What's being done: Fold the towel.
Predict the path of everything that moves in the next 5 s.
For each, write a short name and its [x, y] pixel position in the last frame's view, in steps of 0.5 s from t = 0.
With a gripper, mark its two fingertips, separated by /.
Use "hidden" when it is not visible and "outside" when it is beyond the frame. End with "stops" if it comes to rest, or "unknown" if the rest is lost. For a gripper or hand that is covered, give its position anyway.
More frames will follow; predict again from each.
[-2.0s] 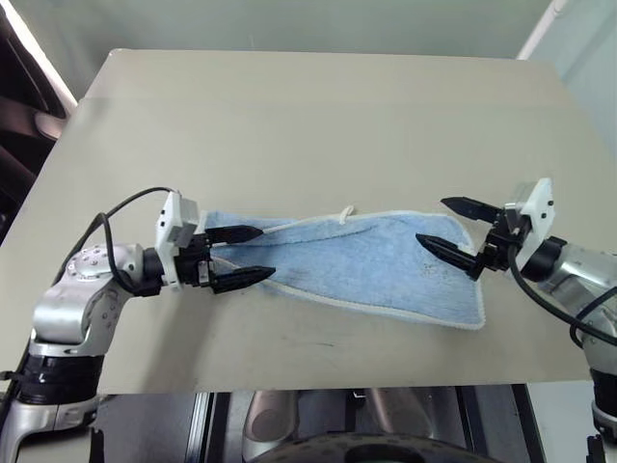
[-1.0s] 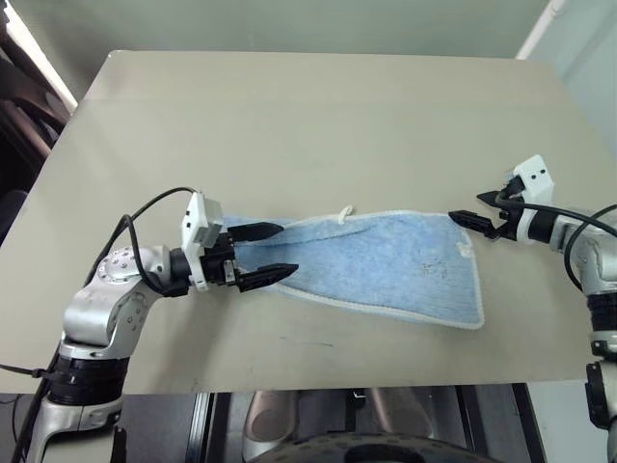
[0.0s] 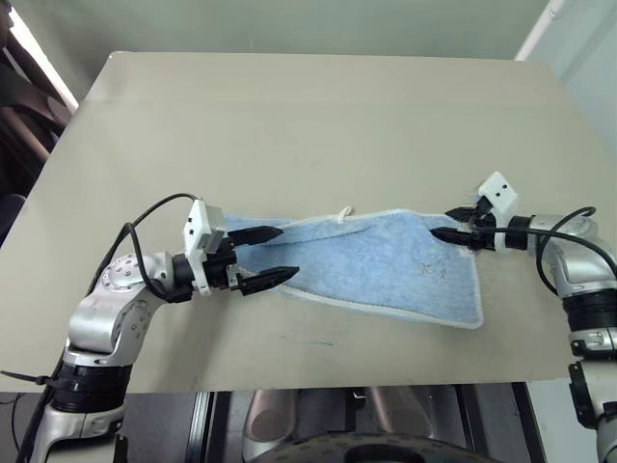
light blue towel: [359, 262] [359, 262] [358, 260] [351, 257] [345, 257] [345, 257] [345, 257] [351, 242] [359, 225] [367, 200] [373, 194]
left gripper: [283, 231]/[300, 269] [283, 230]/[300, 268] [282, 232]/[299, 272] [285, 225]/[301, 264] [291, 223]/[306, 261] [301, 224]/[313, 262] [296, 226]/[309, 264] [269, 222]/[284, 259] [238, 220]/[254, 254] [224, 219]/[241, 253] [226, 217]/[241, 249]
right gripper: [444, 213]/[430, 231] [444, 213]/[437, 221] [444, 213]/[442, 217] [442, 217]/[438, 222] [427, 236]/[413, 268] [443, 221]/[426, 251] [438, 231]/[424, 239] [447, 190]/[435, 198] [459, 140]/[448, 149] [475, 88]/[464, 98] [482, 82]/[470, 92]

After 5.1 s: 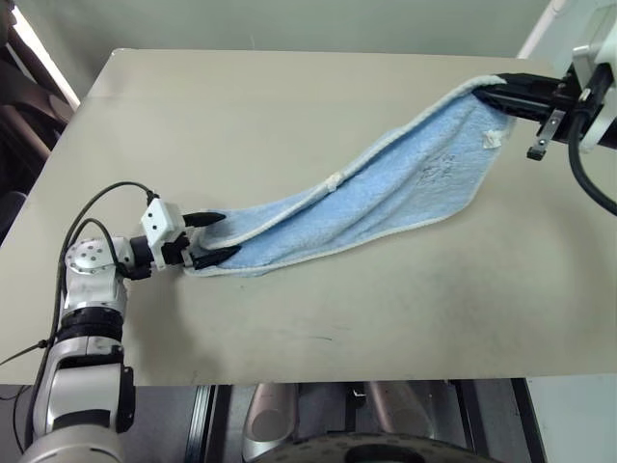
light blue towel: [374, 193] [377, 194] [380, 198] [381, 200] [381, 201] [372, 167] [352, 124] [346, 158] [342, 221] [339, 242] [341, 239]
left gripper: [227, 216]/[241, 248] [229, 213]/[238, 233] [234, 205]/[242, 229] [236, 211]/[243, 229] [233, 225]/[238, 231] [220, 145]/[225, 150] [201, 80]/[205, 83] [202, 136]/[206, 140] [188, 208]/[193, 215] [185, 220]/[191, 227] [197, 203]/[204, 212]
right gripper: [483, 81]/[471, 91] [488, 86]/[477, 96] [492, 95]/[481, 105] [493, 100]/[482, 110] [493, 102]/[481, 112] [504, 85]/[495, 92] [506, 87]/[498, 91] [496, 165]/[487, 170] [494, 255]/[486, 261] [491, 270]/[482, 276] [488, 248]/[478, 255]

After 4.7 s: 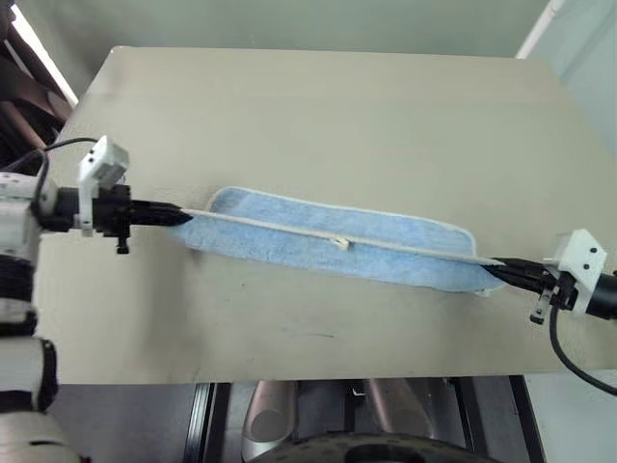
light blue towel: [337, 241] [344, 237] [351, 233] [351, 233] [352, 233] [353, 233] [353, 233] [355, 235] [358, 236] [378, 238] [402, 242]
left gripper: [188, 211]/[194, 218] [203, 197]/[211, 207] [218, 183]/[228, 197] [241, 184]/[253, 208] [269, 190]/[279, 223] [295, 199]/[303, 238] [307, 212]/[316, 249] [309, 213]/[319, 250] [310, 210]/[320, 247] [310, 207]/[321, 244] [314, 202]/[326, 238]
right gripper: [490, 259]/[481, 265] [487, 240]/[476, 247] [484, 220]/[470, 230] [470, 239]/[461, 243] [460, 267]/[456, 259] [453, 290]/[452, 270] [457, 281]/[459, 255] [472, 276]/[473, 244] [485, 273]/[484, 246] [518, 268]/[515, 254] [543, 255]/[539, 245]

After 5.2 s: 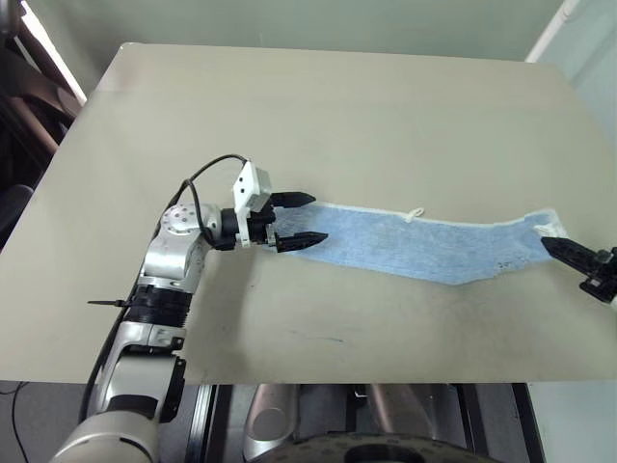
light blue towel: [409, 243] [381, 241] [373, 242] [366, 242] stops
left gripper: [316, 199]/[329, 234] [313, 200]/[326, 235] [314, 203]/[326, 239] [314, 205]/[326, 241] [357, 191]/[364, 217] [414, 230]/[417, 234] [420, 249]/[423, 252] [420, 223]/[423, 227] [417, 231]/[420, 234] [402, 264]/[405, 268] [385, 178]/[396, 200]
right gripper: [546, 247]/[541, 238] [472, 236]/[467, 231] [435, 238]/[425, 241] [406, 239]/[388, 251] [447, 197]/[430, 203] [447, 202]/[443, 199] [433, 225]/[429, 226] [430, 225]/[427, 226] [427, 225]/[423, 225] [429, 223]/[425, 223] [427, 203]/[417, 207]

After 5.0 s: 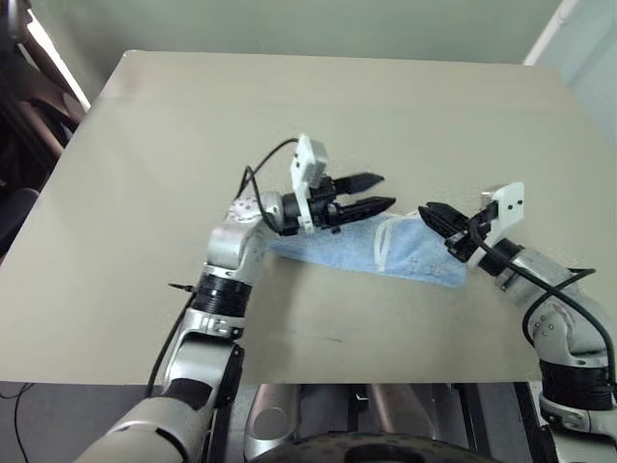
light blue towel: [362, 244] [362, 245] [355, 246] [364, 245] [368, 246] [371, 247] [372, 248] [376, 246] [372, 244] [367, 247] [367, 247]
left gripper: [385, 178]/[396, 200] [281, 198]/[305, 211] [238, 242]/[249, 236] [249, 242]/[263, 225] [264, 236]/[277, 219] [277, 233]/[286, 223] [283, 229]/[291, 222] [291, 212]/[299, 207] [301, 213]/[310, 208] [267, 240]/[283, 222] [258, 249]/[257, 225]
right gripper: [427, 203]/[417, 207] [413, 202]/[388, 228] [408, 204]/[384, 234] [404, 196]/[378, 223] [408, 204]/[383, 233] [414, 217]/[392, 250] [418, 229]/[397, 264] [429, 228]/[407, 263] [442, 232]/[415, 267] [441, 229]/[415, 263] [422, 230]/[399, 262]

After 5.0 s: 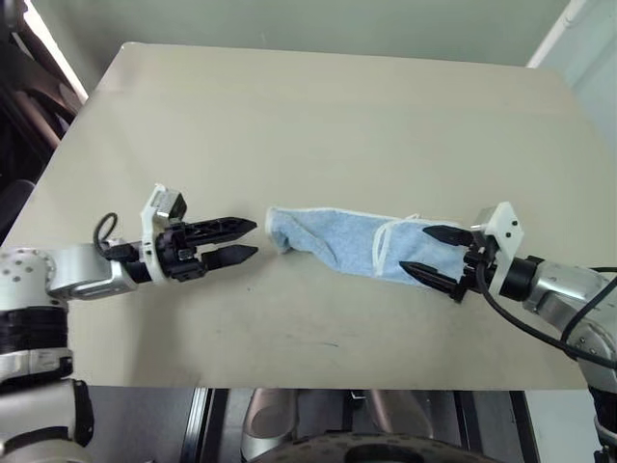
left gripper: [258, 249]/[257, 225] [269, 237]/[270, 210] [279, 226]/[282, 195] [286, 221]/[290, 187] [283, 220]/[288, 190] [282, 215]/[287, 208] [278, 220]/[284, 208] [273, 226]/[280, 207] [289, 221]/[297, 193] [282, 229]/[296, 198] [276, 232]/[290, 200]
right gripper: [422, 230]/[399, 262] [423, 230]/[400, 262] [424, 231]/[401, 262] [424, 232]/[401, 263] [425, 239]/[402, 267] [426, 240]/[403, 268] [427, 238]/[404, 267] [429, 236]/[405, 265] [430, 237]/[406, 265] [429, 243]/[405, 269] [429, 244]/[405, 269]

